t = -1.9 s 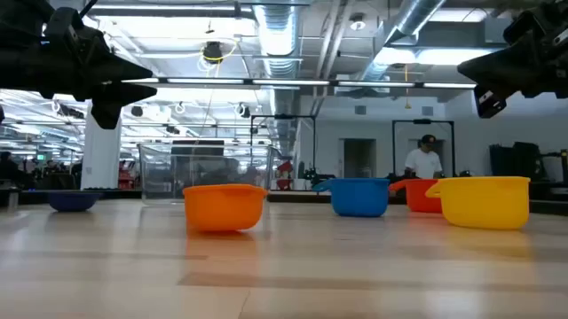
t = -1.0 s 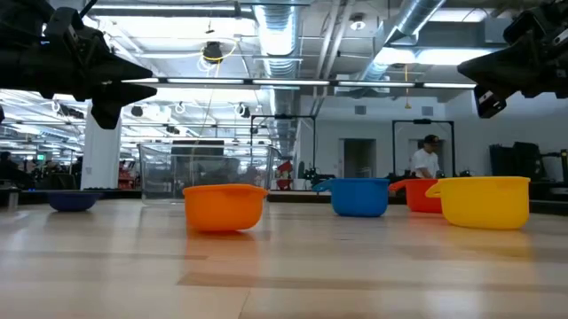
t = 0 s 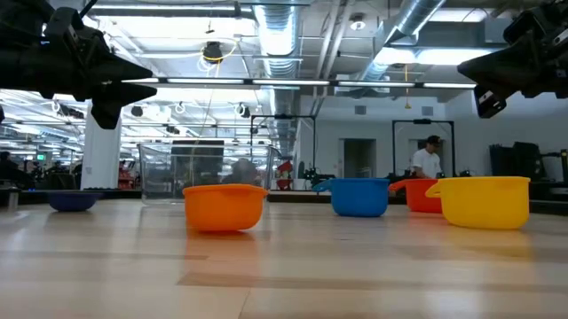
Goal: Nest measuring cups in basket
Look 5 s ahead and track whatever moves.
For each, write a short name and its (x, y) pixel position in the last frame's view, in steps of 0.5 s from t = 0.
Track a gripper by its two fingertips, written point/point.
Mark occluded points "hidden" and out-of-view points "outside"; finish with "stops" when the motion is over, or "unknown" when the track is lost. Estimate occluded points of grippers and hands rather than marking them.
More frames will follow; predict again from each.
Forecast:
robot's left gripper: (155, 91)/(152, 77) (155, 91)/(152, 77) (155, 92)/(152, 77) (156, 89)/(151, 80) (156, 91)/(154, 75) (157, 95)/(158, 78) (157, 96)/(158, 80) (157, 90)/(158, 72) (144, 29)/(141, 10) outside outside
robot's right gripper: (463, 68)/(460, 71) (463, 68)/(460, 71) (463, 68)/(460, 71) (463, 68)/(460, 71) (459, 56)/(457, 59) (450, 55)/(448, 58) (450, 53)/(449, 57) (447, 49)/(446, 53) (454, 18)/(453, 22) outside (447, 40)/(446, 44)

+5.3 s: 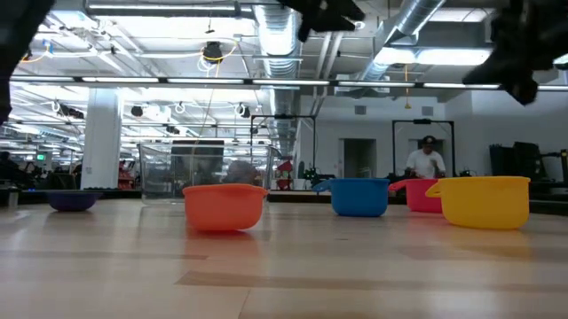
pink measuring cup: (425, 195) (425, 195) (425, 195) (419, 195) (412, 194) (401, 194) (390, 194) (383, 194) (384, 194) (384, 194) (377, 191)
blue measuring cup: (358, 197) (358, 197) (358, 197) (358, 197) (358, 197) (358, 197) (358, 197) (358, 197) (358, 197) (358, 197) (372, 197)
robot's left gripper: (359, 29)/(366, 20) (418, 68)/(427, 63) (399, 62)/(407, 59) (349, 64)/(354, 60) (316, 75)/(319, 73) (281, 99)/(283, 97) (355, 113)/(355, 115) (369, 152)/(366, 159) (370, 172)/(367, 182) (371, 180)/(366, 190) (372, 181)/(367, 192)
robot's right gripper: (467, 84)/(467, 87) (507, 116)/(508, 120) (464, 105)/(464, 107) (480, 176)/(482, 175) (435, 198)/(435, 198) (427, 162)/(428, 162) (480, 107)/(481, 108) (477, 104)/(479, 105) (475, 104)/(477, 105) (478, 101)/(480, 102) (479, 100)/(480, 100)

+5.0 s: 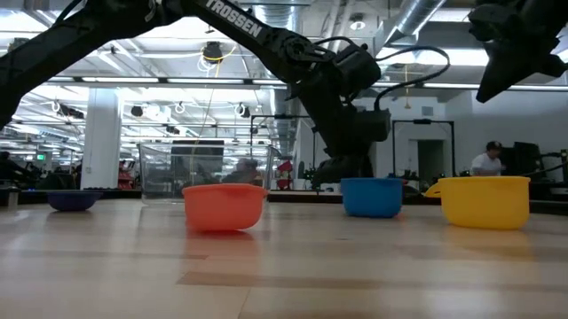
pink measuring cup: (377, 191) (368, 170) (324, 128) (268, 142) (213, 156) (227, 173) (227, 182) stops
robot's left gripper: (372, 181)/(367, 192) (366, 183)/(365, 184) (318, 128)/(318, 128) (238, 101)/(238, 101) (234, 149)/(234, 149) (245, 171)/(245, 171) (241, 173)/(246, 173) (260, 127)/(268, 126) (270, 81)/(271, 78) (309, 108)/(306, 109) (364, 126)/(361, 131)
robot's right gripper: (479, 100)/(480, 100) (479, 100)/(480, 101) (476, 99)/(477, 100) (465, 94)/(467, 95) (467, 95)/(468, 96) (468, 95)/(469, 96) (468, 96)/(470, 97) (470, 96)/(471, 97) (435, 101)/(435, 102) (442, 115)/(443, 116) (465, 78)/(466, 79)

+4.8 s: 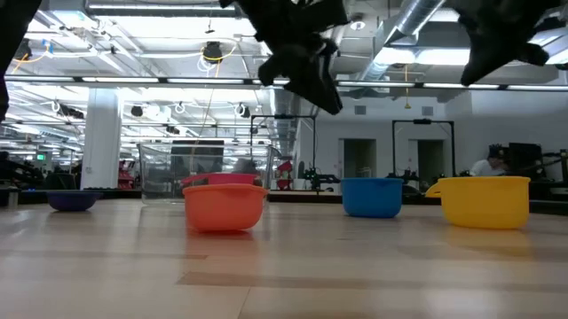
blue measuring cup: (372, 197) (372, 197) (372, 197) (372, 197) (367, 195) (325, 114) (284, 114) (242, 135) (227, 151) (227, 162) (227, 179)
robot's left gripper: (343, 109)/(340, 112) (357, 163)/(351, 168) (357, 168)/(350, 172) (368, 187)/(361, 192) (361, 207)/(355, 211) (330, 136)/(330, 136) (233, 86)/(233, 86) (236, 142)/(236, 142) (241, 166)/(241, 166) (238, 166)/(239, 167) (237, 162)/(239, 162)
robot's right gripper: (462, 83)/(464, 85) (468, 79)/(470, 80) (473, 83)/(475, 84) stops

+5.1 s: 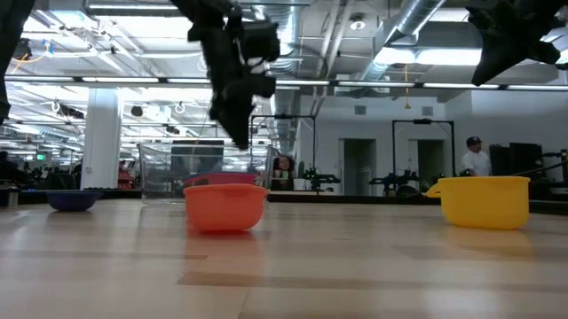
yellow measuring cup: (483, 201) (483, 201) (483, 201) (483, 201) (460, 200) (366, 197) stops
robot's left gripper: (245, 149)/(246, 148) (322, 77)/(325, 72) (320, 57)/(322, 53) (227, 53)/(226, 52) (180, 47)/(179, 46) (174, 68)/(172, 67) (181, 66)/(179, 66) (200, 55)/(199, 54) (203, 53)/(201, 53) stops
robot's right gripper: (474, 83)/(476, 85) (473, 85)/(475, 86) (473, 96)/(474, 97) (553, 140)/(553, 140) (504, 222)/(504, 222) (480, 158)/(480, 158) outside outside outside outside outside

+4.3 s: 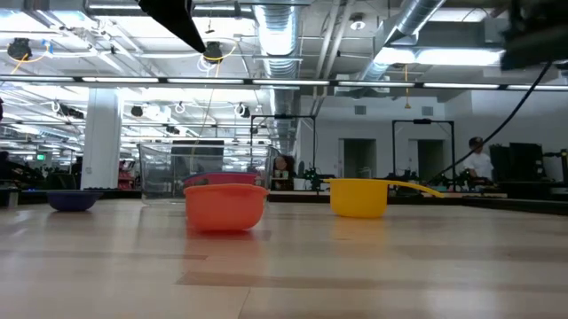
yellow measuring cup: (364, 197) (364, 197) (364, 197) (364, 197) (364, 197) (364, 197) (364, 197) (364, 197) (354, 196) (327, 181) (328, 121)
robot's left gripper: (205, 52)/(203, 51) (204, 52)/(203, 51) (211, 47)/(210, 47) (211, 47)/(210, 47) (239, 51)/(238, 49) (334, 82)/(335, 81) (349, 148)/(342, 152) (348, 174)/(335, 180) (340, 195)/(329, 203) (338, 190)/(338, 190) (344, 119)/(344, 119)
robot's right gripper: outside outside (566, 215)/(566, 215) (549, 135)/(550, 135) (401, 58)/(401, 58) (426, 5)/(427, 6) outside outside stops

